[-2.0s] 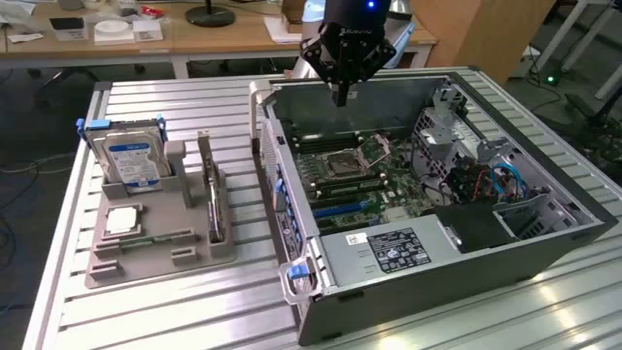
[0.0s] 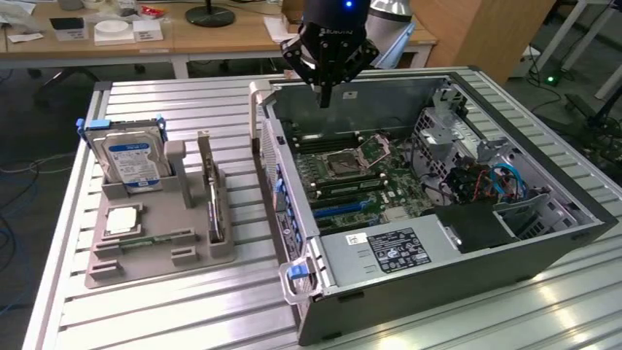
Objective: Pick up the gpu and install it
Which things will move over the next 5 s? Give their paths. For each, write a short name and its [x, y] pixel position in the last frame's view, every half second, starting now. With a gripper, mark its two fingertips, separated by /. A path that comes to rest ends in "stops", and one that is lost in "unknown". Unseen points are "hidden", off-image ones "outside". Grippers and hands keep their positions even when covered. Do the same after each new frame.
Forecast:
gripper: [322, 104]/[322, 104] [317, 105]/[317, 105] [312, 105]/[312, 105] [307, 106]/[307, 106] [302, 107]/[301, 107] [296, 107]/[296, 107] [291, 108]/[291, 108] [285, 109]/[285, 109] [279, 110]/[279, 110] [273, 110]/[273, 110] [267, 111]/[267, 111]

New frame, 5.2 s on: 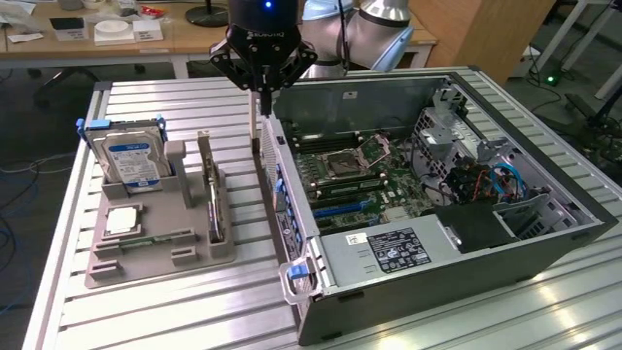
gripper: [265, 111]/[265, 111] [259, 112]/[259, 112] [254, 113]/[254, 113] [248, 113]/[248, 113] [242, 114]/[242, 114] [236, 115]/[236, 115] [231, 115]/[231, 115] [225, 116]/[225, 116] [220, 117]/[219, 117] [214, 117]/[214, 117] [208, 118]/[208, 118]

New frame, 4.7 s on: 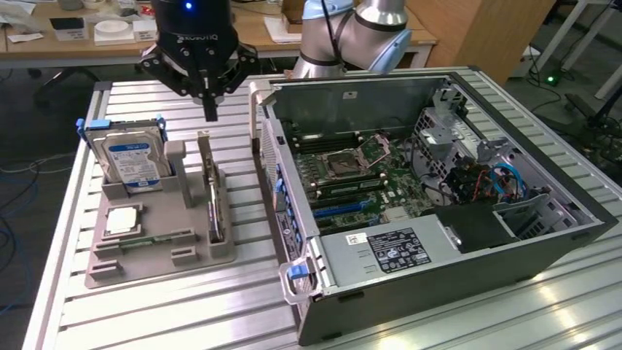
gripper: [212, 118]/[212, 118] [206, 118]/[206, 118] [200, 119]/[200, 119] [193, 120]/[193, 120] [190, 121]/[190, 121] [190, 121]/[189, 121] [190, 121]/[189, 121] [191, 121]/[188, 121] [198, 120]/[181, 121] [206, 120]/[171, 122] [213, 121]/[164, 126]

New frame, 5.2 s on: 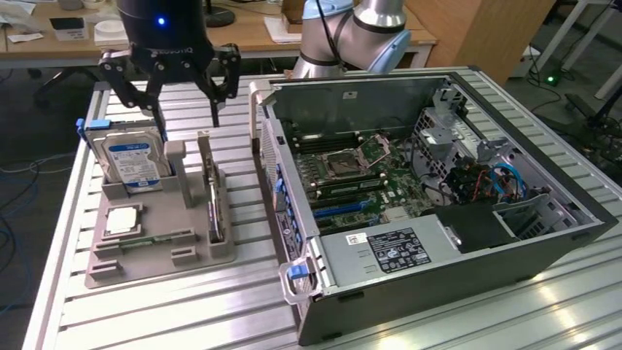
gripper: [213, 124]/[165, 129] [214, 132]/[166, 138] [215, 135]/[167, 141] [216, 136]/[168, 142] [217, 138]/[169, 144] [218, 140]/[171, 146] [219, 142]/[172, 147] [219, 145]/[173, 150] [220, 148]/[174, 154] [221, 151]/[175, 156] [221, 154]/[176, 159]

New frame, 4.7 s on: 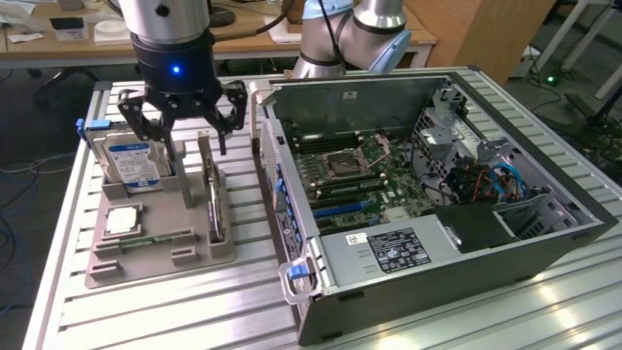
gripper: [221, 152]/[175, 158] [221, 155]/[176, 160] [222, 157]/[177, 163] [223, 160]/[179, 165] [225, 161]/[181, 167] [225, 164]/[182, 169] [226, 166]/[183, 172] [226, 170]/[183, 175] [226, 173]/[184, 179] [227, 176]/[185, 182] [227, 179]/[186, 185]

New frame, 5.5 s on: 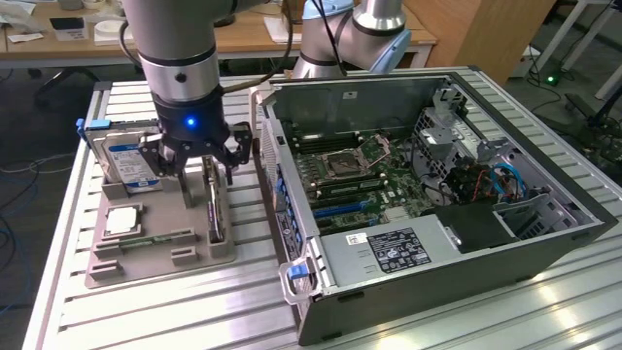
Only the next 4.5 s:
gripper: [228, 182]/[186, 188] [228, 185]/[187, 191] [228, 188]/[188, 194] [229, 190]/[189, 197] [229, 193]/[189, 199] [229, 195]/[190, 201] [229, 197]/[190, 203] [230, 199]/[191, 206] stops

